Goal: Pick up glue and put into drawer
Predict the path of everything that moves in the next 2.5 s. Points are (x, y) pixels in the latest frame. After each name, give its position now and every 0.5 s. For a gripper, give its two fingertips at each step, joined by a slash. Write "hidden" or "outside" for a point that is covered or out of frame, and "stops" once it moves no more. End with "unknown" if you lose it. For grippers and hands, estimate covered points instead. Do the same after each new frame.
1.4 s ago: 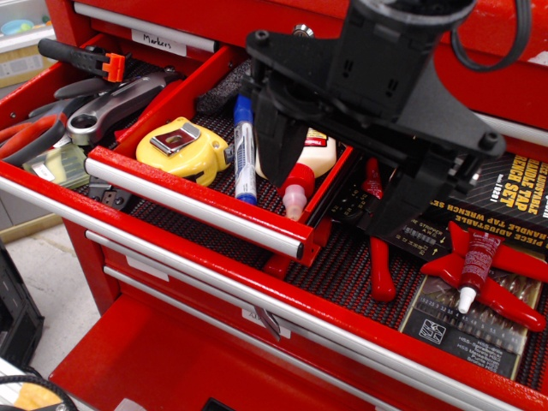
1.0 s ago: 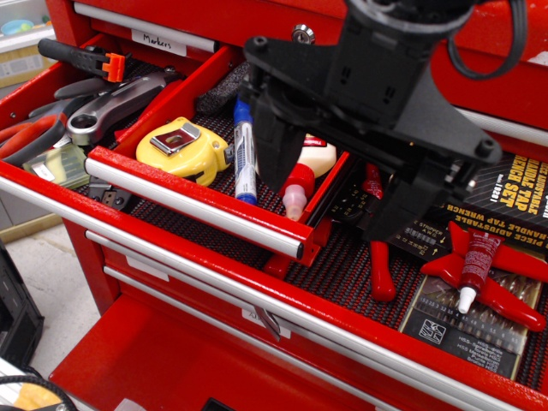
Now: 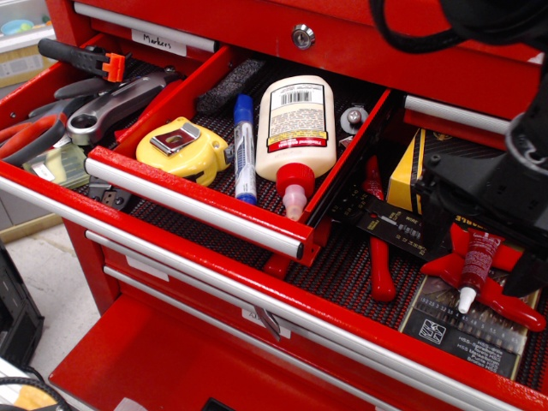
small red glue tube with white cap: (477, 267) (477, 267) (477, 268) (398, 200) (320, 132) (257, 77)
black robot gripper: (432, 259)/(512, 295) (424, 266)/(498, 305) (442, 279)/(501, 306) (368, 198)/(418, 223) (294, 116)/(335, 140) (235, 51)/(269, 74)

